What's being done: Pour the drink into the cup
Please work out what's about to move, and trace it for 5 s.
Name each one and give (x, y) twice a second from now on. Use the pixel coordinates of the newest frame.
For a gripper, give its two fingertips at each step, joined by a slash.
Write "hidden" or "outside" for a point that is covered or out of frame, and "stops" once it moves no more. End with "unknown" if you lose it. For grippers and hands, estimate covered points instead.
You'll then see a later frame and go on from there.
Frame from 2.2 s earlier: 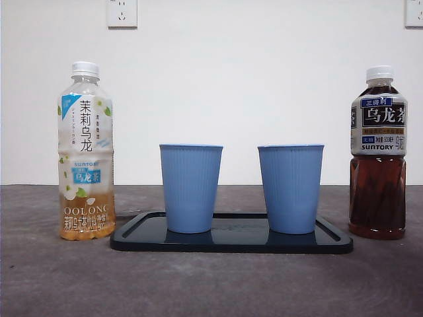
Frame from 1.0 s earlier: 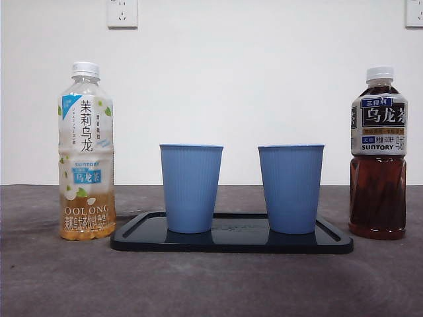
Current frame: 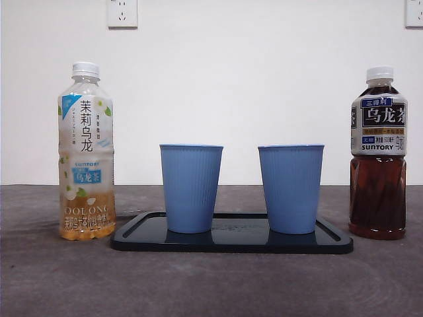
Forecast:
dark oolong tea bottle: (378, 155) (378, 155) (378, 155) (378, 155) (378, 155) (379, 155) (386, 155) (394, 155) (397, 128) (388, 103) (384, 105)
left gripper: outside (44, 16)/(0, 58) (42, 19)/(0, 61) (41, 26)/(0, 68) (45, 29)/(0, 71) stops
right gripper: outside outside outside (380, 70)/(422, 95) (350, 132)/(408, 144) (345, 142)/(384, 151) (353, 146)/(383, 153) (363, 147)/(387, 153) (376, 137)/(393, 137) (384, 129)/(392, 122) (390, 130)/(396, 122)

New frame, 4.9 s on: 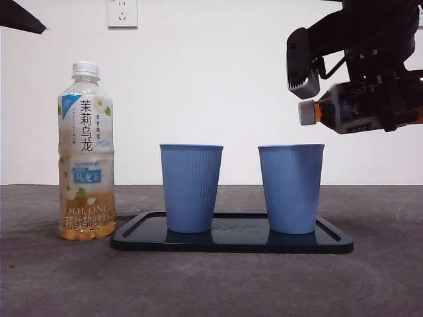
dark oolong tea bottle: (385, 106) (380, 98) (376, 99) (379, 110) (390, 137) (382, 152) stops
left gripper: (45, 30)/(0, 73) (48, 30)/(0, 72) (48, 30)/(0, 72) (48, 30)/(0, 72) (48, 31)/(0, 73) (49, 34)/(0, 77) (50, 36)/(0, 78) (51, 38)/(0, 80) (55, 38)/(9, 81) (71, 65)/(27, 103) (87, 119)/(33, 141)
right gripper: (390, 131)/(394, 122) (390, 126)/(407, 121) (375, 124)/(389, 120) (350, 117)/(373, 117) (360, 132)/(384, 138) (353, 144)/(378, 149) (350, 146)/(379, 151) (349, 137)/(391, 143) (361, 113)/(410, 120) (389, 60)/(422, 78) (410, 14)/(422, 38)

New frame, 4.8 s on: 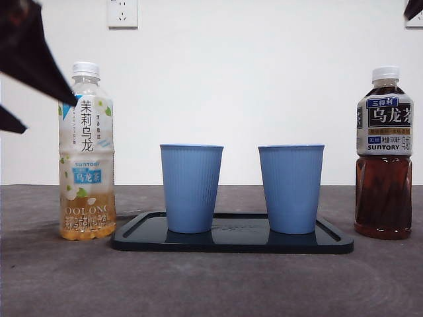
light jasmine tea bottle: (87, 155) (87, 155) (86, 155) (88, 155) (81, 129) (73, 113) (88, 109) (95, 104) (97, 100) (81, 111) (79, 129)
left gripper: (76, 104)/(25, 131) (100, 136)/(42, 154) (114, 149)/(70, 159) (120, 153)/(85, 159) (117, 130)/(85, 134) (97, 130)/(81, 127) (98, 133)/(95, 127) (100, 133)/(102, 125) (98, 133)/(102, 124) (95, 133)/(88, 126) (103, 138)/(82, 136)
right gripper: (405, 18)/(422, 43) (416, 9)/(422, 33) (418, 11)/(422, 35) (414, 8)/(422, 33) outside (419, 11)/(422, 36) outside outside outside outside outside

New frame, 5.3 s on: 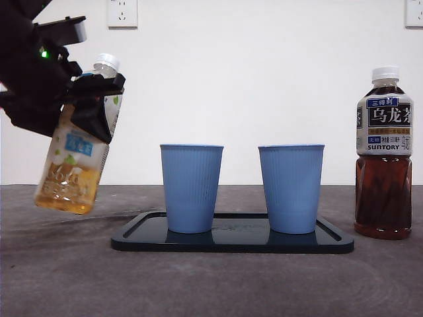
light jasmine tea bottle: (82, 138) (89, 153) (86, 154) stops
left gripper: (110, 141)/(83, 142) (115, 155)/(85, 159) (119, 158)/(79, 164) (112, 127)/(56, 145) outside outside outside outside outside outside outside

